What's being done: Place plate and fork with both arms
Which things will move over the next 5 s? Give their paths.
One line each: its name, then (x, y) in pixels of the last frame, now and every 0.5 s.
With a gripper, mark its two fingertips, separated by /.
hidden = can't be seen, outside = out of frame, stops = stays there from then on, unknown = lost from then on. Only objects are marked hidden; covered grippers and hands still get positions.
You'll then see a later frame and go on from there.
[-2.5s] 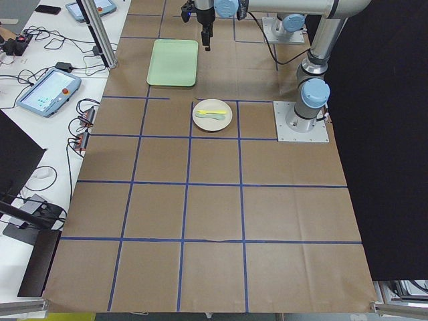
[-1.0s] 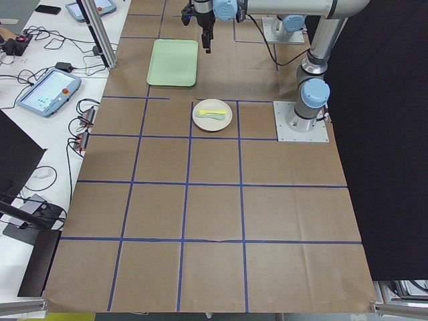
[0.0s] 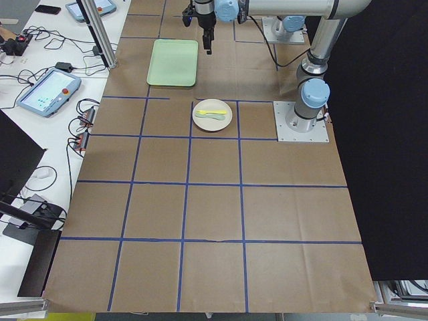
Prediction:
robot's left gripper: (210, 55)/(212, 42) (209, 57)/(212, 44) (214, 85)/(215, 71) (220, 119)/(219, 104) (220, 136)/(219, 120) (218, 137)/(218, 122) (218, 135)/(218, 124) (218, 134)/(217, 127) (216, 132)/(216, 128) (213, 127)/(212, 126) (205, 110)/(205, 109)

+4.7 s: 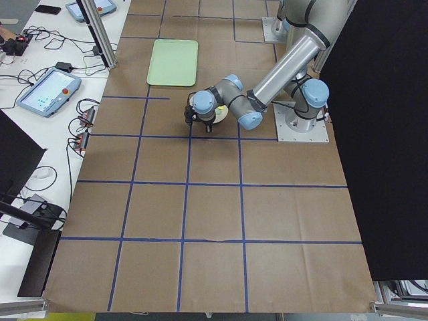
round white plate: (209, 109) hidden hidden hidden hidden hidden hidden (175, 62) stops
yellow plastic fork: (209, 107) hidden hidden hidden hidden hidden hidden (177, 61) stops
pale green spoon: (207, 111) hidden hidden hidden hidden hidden hidden (175, 64) stops
robot's left gripper: (210, 123)/(210, 123) (202, 102)/(202, 102) (188, 80)/(189, 80) (179, 75)/(179, 75) (175, 75)/(175, 74) (173, 76)/(174, 75) (172, 80)/(175, 70) (175, 72)/(179, 59) (194, 59)/(198, 47) (217, 60)/(219, 46) (218, 62)/(219, 49)
robot's right gripper: outside outside outside outside outside outside outside outside outside (197, 2)/outside (180, 20)/(185, 11)

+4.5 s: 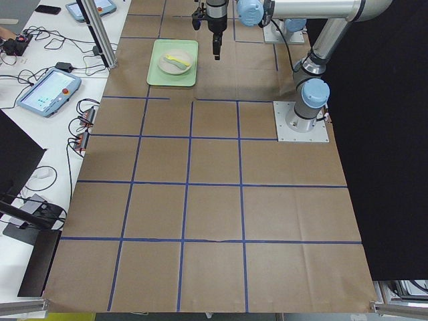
yellow plastic fork: (177, 61) (177, 61) (177, 61) (177, 61) (177, 61) (177, 61) (177, 61) (178, 60) (178, 58) (176, 53) (175, 47)
robot's right gripper: (196, 2)/outside (179, 21)/(184, 11) (169, 38)/(174, 28) (170, 50)/(174, 43) (173, 59)/(176, 53) (175, 61)/(177, 55) (177, 62)/(179, 56) (177, 63)/(179, 57) (177, 62)/(178, 59) (175, 59)/(176, 57) (175, 50)/(176, 48)

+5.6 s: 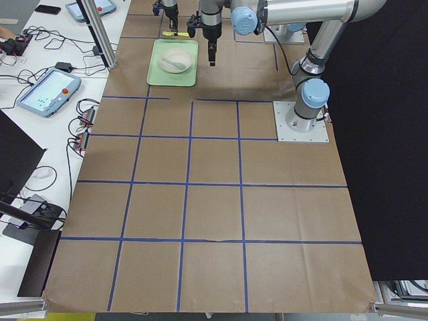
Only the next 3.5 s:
yellow plastic fork: (175, 34) (176, 39) (176, 42) (175, 45) stops
robot's right gripper: (176, 36)/(176, 34) (176, 42)/(176, 41) (175, 47)/(175, 46) (173, 42)/(175, 34) (183, 16)/(184, 7) outside outside outside

